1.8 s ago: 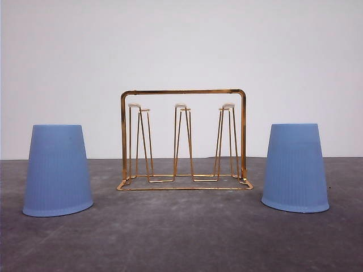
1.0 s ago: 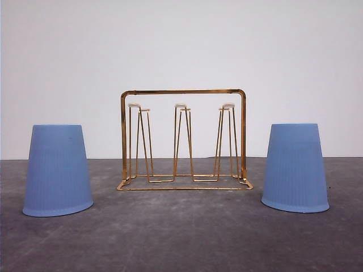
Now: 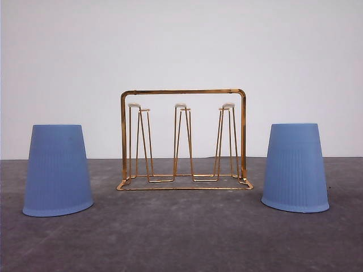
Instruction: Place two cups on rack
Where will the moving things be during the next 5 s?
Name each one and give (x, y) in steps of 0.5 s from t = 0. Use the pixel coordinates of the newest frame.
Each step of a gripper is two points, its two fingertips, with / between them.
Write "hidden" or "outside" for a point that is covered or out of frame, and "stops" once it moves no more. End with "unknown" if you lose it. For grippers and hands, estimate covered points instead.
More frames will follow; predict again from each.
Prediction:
blue ribbed cup: (57, 171) (57, 171) (57, 171) (57, 170) (56, 170) (53, 166) (68, 121) (89, 83) (99, 71) (109, 61) (120, 84)
left gripper: outside (0, 77)/(2, 70) (0, 75)/(32, 66) (14, 100)/(53, 97) (29, 124)/(75, 128) (35, 135)/(85, 143) (47, 95)/(96, 101) (66, 61)/(112, 63) (77, 51)/(121, 52) (87, 43)/(129, 42) (102, 64)/(141, 63)
right gripper: outside (355, 86)/(361, 88) (335, 84)/(362, 101) (335, 84)/(362, 101) (334, 84)/(362, 102) (333, 83)/(362, 102) stops

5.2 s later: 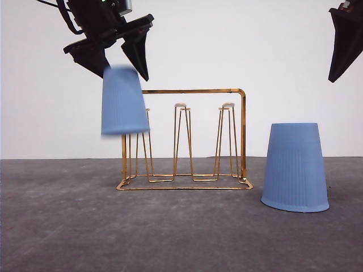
blue ribbed cup: (124, 101) (131, 126) (133, 135) stops
blue ribbed cup: (295, 168) (295, 168) (294, 167) (294, 165) (283, 139) (257, 54) (242, 88) (228, 134) stops
left gripper: (109, 82)/(147, 80) (101, 60)/(140, 53) (71, 67)/(106, 59) (27, 93)/(54, 87) (0, 109)/(23, 104) (0, 108)/(27, 103) (0, 107)/(29, 102) (0, 107)/(30, 102) (0, 107)/(28, 102) (0, 104)/(17, 101) (3, 99)/(15, 98)
right gripper: (331, 82)/(362, 101) (304, 73)/(347, 92) (287, 91)/(334, 105) (277, 127)/(322, 133) (262, 122)/(305, 128) (241, 38)/(279, 47) (225, 70)/(261, 77) (211, 96)/(247, 104) (229, 80)/(267, 87) (290, 59)/(330, 61) (326, 83)/(340, 84)

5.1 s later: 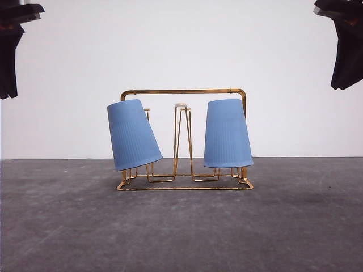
right gripper: (333, 88)/(342, 89) (334, 88)/(341, 89) (335, 88)/(341, 89) (333, 86)/(338, 87) (328, 80)/(333, 82) (322, 74)/(327, 75) outside outside outside outside outside

